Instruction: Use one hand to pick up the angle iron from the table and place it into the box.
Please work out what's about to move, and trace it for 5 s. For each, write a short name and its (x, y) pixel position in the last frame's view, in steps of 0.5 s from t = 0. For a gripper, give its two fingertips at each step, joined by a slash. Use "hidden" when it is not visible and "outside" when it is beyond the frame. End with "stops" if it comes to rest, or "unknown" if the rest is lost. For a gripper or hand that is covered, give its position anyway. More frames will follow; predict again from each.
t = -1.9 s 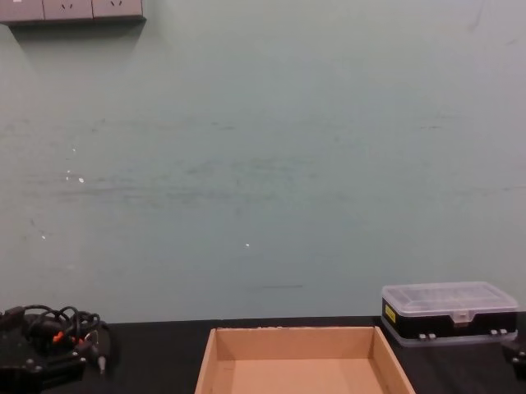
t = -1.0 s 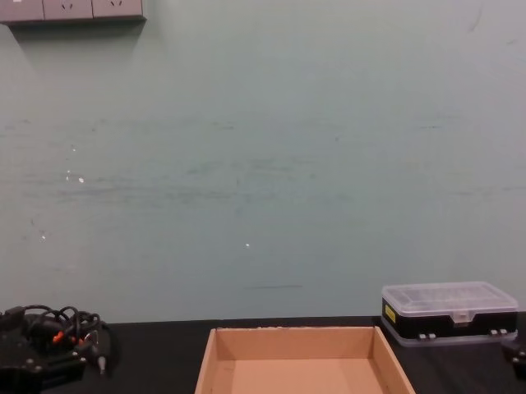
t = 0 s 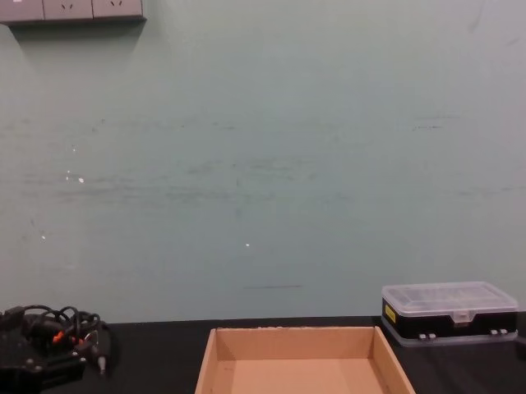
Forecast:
robot's right gripper: (523, 347)/outside outside outside outside outside outside outside outside outside outside outside

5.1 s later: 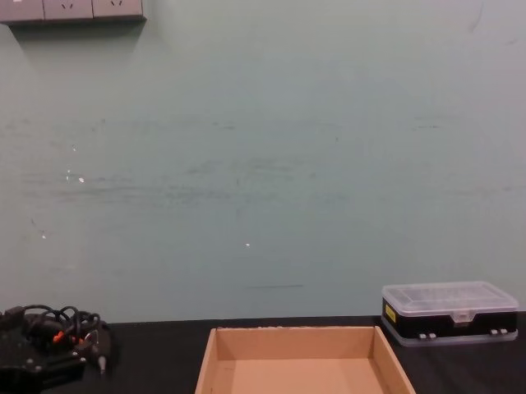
gray metal angle bracket: hidden hidden (452, 380) (423, 354) (388, 352) (359, 350) (347, 357) (317, 387) stops
robot's right gripper: outside outside outside (386, 345)/(395, 323) (346, 337)/(357, 318) (320, 347)/(332, 329) (320, 346)/(332, 328) (315, 354)/(337, 321) (316, 357)/(341, 317) (337, 351)/(363, 309) (371, 391)/(391, 336)

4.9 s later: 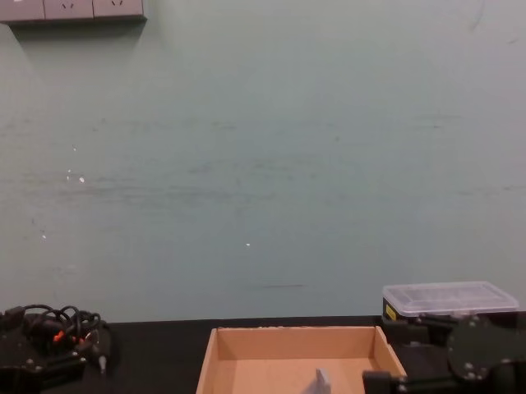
gray metal angle bracket: hidden hidden hidden hidden hidden hidden hidden hidden hidden (425, 392) (399, 365)
robot's right gripper: (367, 383)/(387, 331) outside/(405, 369) outside outside outside outside outside outside outside outside/(408, 389) (363, 350)/(378, 328)

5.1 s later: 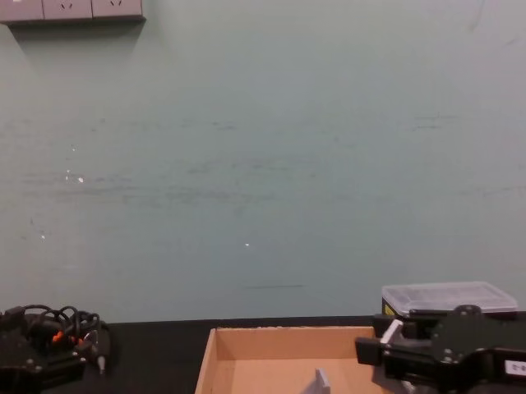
gray metal angle bracket: (394, 361) (375, 359) (361, 368) (361, 368) (348, 386) (345, 390) stops
robot's right gripper: (359, 348)/(374, 326) (339, 346)/(354, 327) (327, 359)/(341, 341) (326, 359)/(341, 340) (320, 368)/(349, 332) (316, 365)/(346, 325) (311, 376)/(338, 331) outside/(332, 392) outside outside outside

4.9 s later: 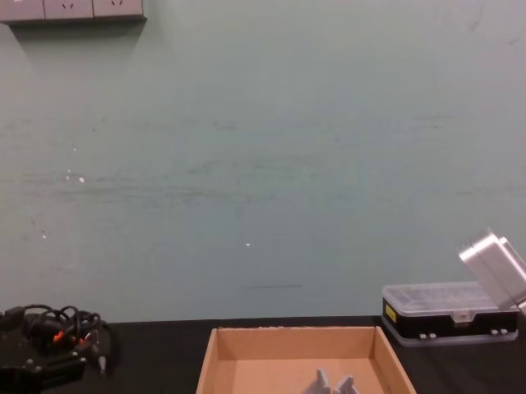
gray metal angle bracket: hidden hidden hidden hidden hidden (311, 345) (296, 363) (288, 371) (269, 384) (261, 389) (261, 389)
robot's right gripper: outside outside outside outside outside (317, 310)/(320, 306) (289, 331)/(292, 328) (285, 338)/(288, 334) (277, 342)/(289, 329) (274, 347)/(301, 319) (320, 330)/(359, 298)

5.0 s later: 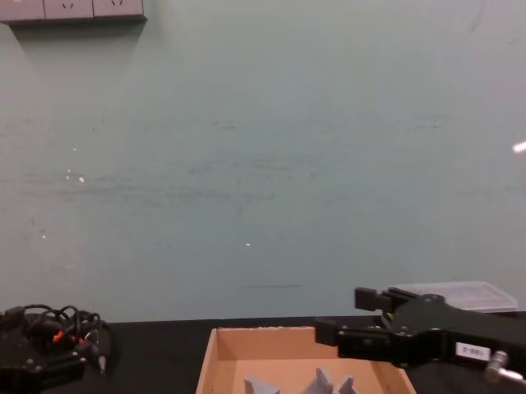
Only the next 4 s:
robot's right gripper: (320, 330)/(359, 298) (365, 371)/(407, 339) outside/(421, 375) stops

